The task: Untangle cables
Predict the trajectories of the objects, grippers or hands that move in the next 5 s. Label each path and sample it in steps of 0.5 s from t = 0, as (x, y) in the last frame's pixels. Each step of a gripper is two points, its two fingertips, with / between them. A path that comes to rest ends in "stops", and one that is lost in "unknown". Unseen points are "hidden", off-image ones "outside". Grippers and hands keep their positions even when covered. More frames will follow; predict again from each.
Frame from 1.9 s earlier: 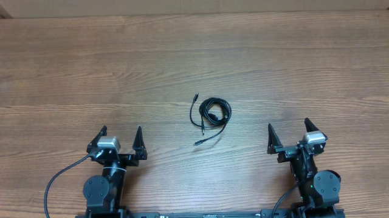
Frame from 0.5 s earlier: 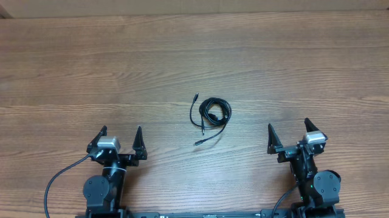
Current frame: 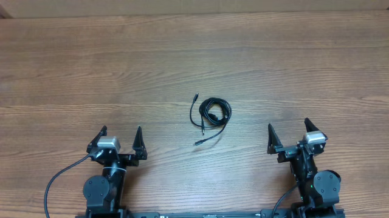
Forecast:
black cable: (213, 115) (213, 115) (213, 115) (213, 115) (213, 115) (213, 115) (213, 115) (213, 115) (210, 116) (210, 112) (223, 106)
black cable with silver plug: (215, 113) (215, 113) (215, 113) (215, 113) (215, 113) (215, 113) (215, 113) (215, 113) (212, 113) (213, 109) (227, 102)
robot's left gripper: (108, 128)/(139, 128) (108, 128)/(139, 128) (108, 128)/(139, 128) (110, 134)/(141, 133) (107, 123)/(138, 119) (115, 119)/(145, 114) (148, 95)/(174, 93) (187, 100)/(206, 100) (199, 111)/(206, 111) (206, 104)/(206, 104) (218, 94)/(218, 94)
robot's right gripper: (271, 125)/(304, 119) (272, 124)/(304, 119) (272, 125)/(304, 120) (273, 120)/(305, 117) (269, 113)/(301, 111) (261, 109)/(291, 106) (256, 109)/(285, 105) (256, 109)/(285, 105) (256, 109)/(285, 105) (253, 105)/(281, 100) (241, 105)/(259, 102)

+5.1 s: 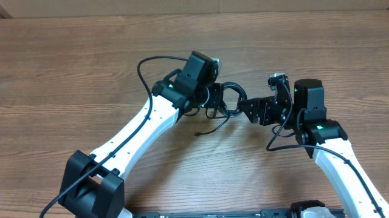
black cable: (226, 105) (228, 108) (221, 108) (233, 111) (238, 105) (234, 95) (227, 96) (223, 107) (223, 110) (224, 112) (228, 106)
black cable with silver plug: (230, 101) (232, 102) (226, 103) (235, 105) (243, 104) (242, 99) (236, 100) (232, 108) (232, 110) (233, 111) (240, 110)
robot's left gripper: (220, 96)/(220, 96) (222, 99)/(222, 99) (215, 99)/(215, 99) (228, 103)/(228, 103) (216, 106)/(217, 106) (193, 78)/(193, 78) (143, 55)/(143, 55) (180, 73)/(192, 69) (224, 92)/(236, 92) (232, 103)/(232, 103) (242, 81)/(242, 81)
robot's right gripper: (241, 104)/(256, 101) (257, 108)/(257, 108) (240, 104)/(252, 105) (250, 102)/(252, 102) (268, 110)/(268, 110) (268, 109)/(269, 109) (275, 109)/(277, 110) (254, 108)/(269, 111) (260, 106)/(280, 112) (257, 106)/(277, 111) (243, 101)/(253, 102)

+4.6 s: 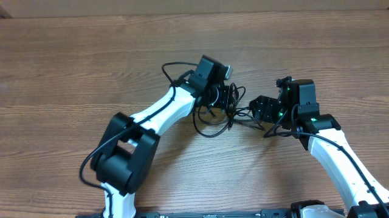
black cable: (224, 112) (229, 105) (228, 99) (196, 99) (174, 102) (171, 108) (171, 108) (173, 106) (179, 101) (197, 87) (197, 89)
black cable with silver plug: (233, 111) (241, 110) (243, 109) (217, 108) (199, 108) (194, 107) (194, 107) (198, 106) (208, 102) (226, 93) (227, 96)
robot's left gripper: (233, 100)/(233, 100) (240, 84)/(240, 84) (196, 75)/(196, 75) (171, 65)/(171, 65) (141, 60)/(150, 57) (133, 87)/(152, 81) (138, 99)/(156, 94) (157, 95)/(166, 94) (188, 67)/(188, 67) (214, 59)/(214, 59) (235, 56)/(235, 56)
robot's right gripper: (250, 104)/(269, 108) (248, 102)/(252, 102) (270, 104)/(272, 105) (268, 97)/(275, 100) (292, 99)/(294, 99) (271, 97)/(282, 102) (256, 100)/(277, 108) (256, 99)/(277, 108) (254, 94)/(274, 102) (236, 91)/(252, 90) (230, 93)/(245, 85)

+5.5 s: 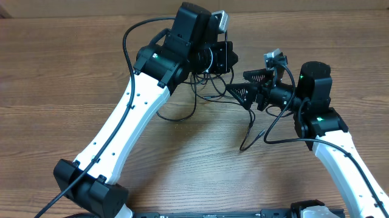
black cable: (197, 90) (197, 91) (201, 90) (201, 91) (202, 91) (202, 91) (217, 96) (224, 97) (225, 97) (227, 99) (232, 102)
black cable with silver plug: (228, 98) (234, 96) (247, 101) (250, 106) (250, 107) (256, 109) (264, 114) (268, 117) (268, 119) (270, 119) (272, 121)
robot's left gripper: (237, 59)/(237, 59) (242, 65)/(244, 65) (190, 73)/(205, 72) (183, 68)/(199, 67) (193, 73)/(206, 72) (170, 71)/(170, 71) (170, 67)/(177, 65) (208, 90)/(223, 85) (215, 95)/(226, 91) (224, 99)/(233, 94) (219, 104)/(228, 99)
robot's right gripper: (228, 86)/(243, 74) (236, 77)/(236, 77) (286, 92)/(286, 92) (300, 106)/(300, 106) (299, 107)/(299, 107) (324, 108)/(324, 108) (328, 105)/(328, 105) (315, 105)/(315, 105) stops

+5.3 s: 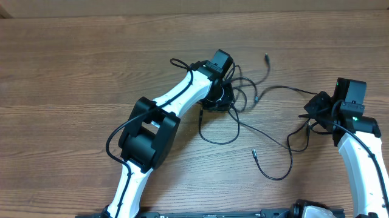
black cable: (235, 104) (210, 103) (184, 102) (161, 106) (160, 109) stops
black cable with silver plug: (274, 122) (283, 114) (293, 106) (306, 122) (305, 117) (306, 116) (307, 116) (313, 118) (322, 117) (327, 116) (327, 116)
robot's left gripper: (226, 107)/(227, 107) (188, 92)/(188, 92) (143, 71)/(143, 71) (125, 70)/(126, 70) (171, 72)/(171, 72) (170, 77)/(170, 77) stops
robot's right gripper: (315, 106)/(315, 106) (322, 107)/(322, 107) (366, 116)/(366, 116) (384, 122)/(384, 122) (353, 90)/(359, 100) (313, 107)/(325, 124) (310, 120)/(325, 137) (327, 118)/(334, 127) (341, 107)/(341, 107) (365, 73)/(373, 82) (305, 99)/(323, 109)

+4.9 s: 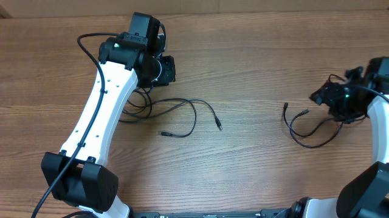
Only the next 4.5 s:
robot's right gripper: (310, 98)/(327, 110) (285, 113)/(306, 119) (287, 122)/(302, 126) (287, 120)/(300, 126) (279, 117)/(297, 124) (280, 121)/(299, 129) (288, 121)/(294, 124) (294, 118)/(296, 120) (293, 122)/(296, 123) (302, 113)/(302, 113)

